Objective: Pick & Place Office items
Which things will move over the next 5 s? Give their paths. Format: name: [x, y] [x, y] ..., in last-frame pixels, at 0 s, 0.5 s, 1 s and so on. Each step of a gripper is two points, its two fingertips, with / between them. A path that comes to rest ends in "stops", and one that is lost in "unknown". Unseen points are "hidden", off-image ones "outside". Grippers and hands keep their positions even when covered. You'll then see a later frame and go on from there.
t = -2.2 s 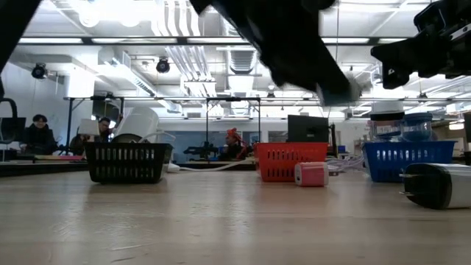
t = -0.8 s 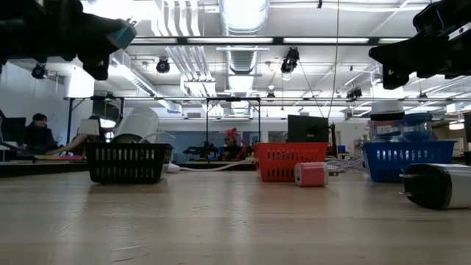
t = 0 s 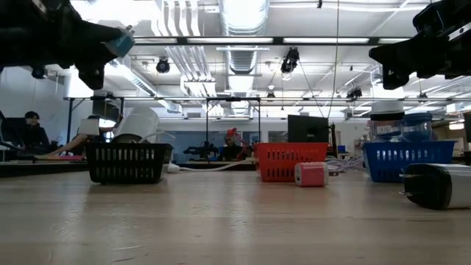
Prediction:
small blue charger: [120, 43] [141, 76] [151, 123] [149, 144] hidden hidden hidden hidden hidden hidden hidden
robot's left gripper: [126, 45]/[119, 34] [146, 72]/[146, 66] [157, 128]/[158, 128] [150, 148]/[151, 151] [149, 150]/[151, 154] [164, 116]/[166, 115] [157, 59]/[156, 57] [141, 67]/[141, 67] [136, 82]/[136, 82] stops
robot's right gripper: [369, 54]/[369, 54] [368, 56]/[368, 56] [368, 56]/[368, 56] [368, 58]/[368, 58] [367, 58]/[367, 58] [367, 59]/[367, 59] [367, 59]/[367, 59] [365, 60]/[365, 60] [364, 61]/[364, 61] [364, 64]/[364, 64] [365, 40]/[365, 40]

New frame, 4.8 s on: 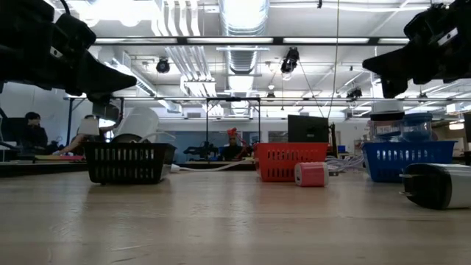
robot's left gripper: [136, 82]/[135, 82] [136, 82]/[135, 82] [136, 82]/[135, 82] [136, 82]/[135, 82] [137, 83]/[137, 83] [137, 83]/[137, 83] [137, 84]/[137, 84] [137, 84]/[137, 84] [137, 84]/[137, 84] [143, 66]/[143, 66] [151, 37]/[151, 36]
robot's right gripper: [363, 65]/[363, 65] [368, 17]/[367, 17] [383, 0]/[383, 0] [453, 36]/[418, 56] outside/[394, 117] outside/[398, 141] [382, 66]/[347, 71] [326, 81]/[313, 82] [321, 119]/[308, 118] [296, 65]/[291, 66] [304, 54]/[300, 57]

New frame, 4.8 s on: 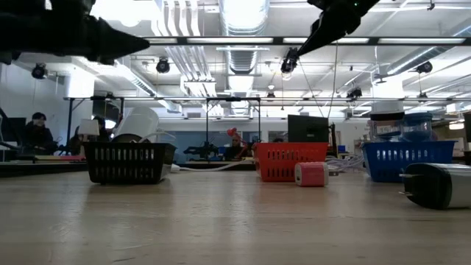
flat gray rectangular device: hidden hidden hidden hidden hidden hidden hidden [306, 102] [324, 43] [340, 10] [354, 18]
robot's left gripper: [149, 45]/[149, 45] [152, 28]/[153, 28] [154, 36]/[154, 36] [159, 53]/[159, 53] [160, 54]/[160, 54] [160, 54]/[160, 54] [160, 54]/[160, 54] [159, 54]/[159, 54] [159, 54]/[159, 54] [158, 55]/[158, 54] [156, 63]/[156, 63]
robot's right gripper: [302, 51]/[297, 54] [305, 70]/[300, 71] [299, 96]/[292, 94] [300, 139]/[287, 138] [317, 159]/[298, 159] [317, 169]/[300, 169] [311, 160]/[304, 159] [287, 86]/[281, 89] [307, 9]/[301, 17] outside/[340, 8] [357, 11]/[348, 22]

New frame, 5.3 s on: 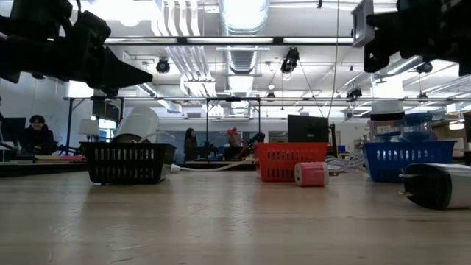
flat gray rectangular device: [363, 23] [367, 35] [353, 37] [319, 49] [298, 87] [288, 136] [288, 148] stops
robot's left gripper: [153, 77]/[153, 77] [152, 73]/[152, 73] [153, 72]/[153, 71] stops
robot's right gripper: [363, 20]/[352, 30] [369, 35]/[358, 42] [360, 38]/[351, 45] [321, 43]/[319, 50] [284, 91]/[284, 95] [288, 140]/[287, 140] [292, 146]/[290, 146] [285, 102]/[282, 105] outside outside [379, 8]/[379, 8]

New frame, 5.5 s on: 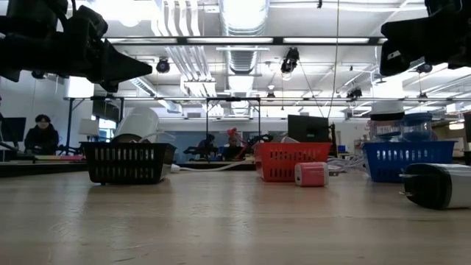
black and white charger: [442, 186] [442, 186] [442, 186] [442, 186] [442, 186] [442, 186] [440, 180] [428, 150] hidden hidden hidden
robot's right gripper: [382, 29]/[382, 29] [381, 27]/[381, 27] [376, 44]/[376, 45] [413, 79]/[382, 94] [470, 117]/[396, 135] outside/[409, 172] [468, 200]/[412, 190] [442, 163]/[411, 163] outside outside [341, 15]/[333, 24]

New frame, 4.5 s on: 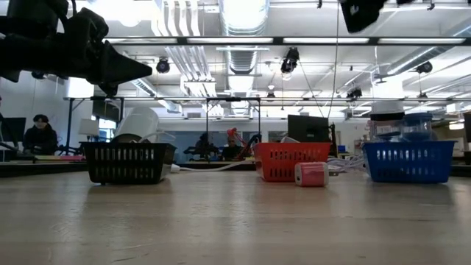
black and white charger: hidden hidden [359, 34] [356, 32] [354, 30] [335, 22] [307, 11] [284, 6] [263, 3] [247, 1] [243, 1]
robot's left gripper: [152, 71]/[152, 71] [152, 72]/[152, 71] [152, 72]/[152, 71] [152, 73]/[152, 73] [153, 70]/[152, 69] [164, 31]/[163, 31] [206, 7]/[204, 2] outside/[236, 7] outside/[244, 3] outside/[241, 1] outside/[239, 5]
robot's right gripper: outside [341, 15]/[333, 24] [354, 33]/[346, 40] [356, 54]/[349, 60] [353, 42]/[346, 48] [336, 21]/[330, 30] [308, 5]/[302, 16] outside/[265, 9] outside/[247, 6] outside outside

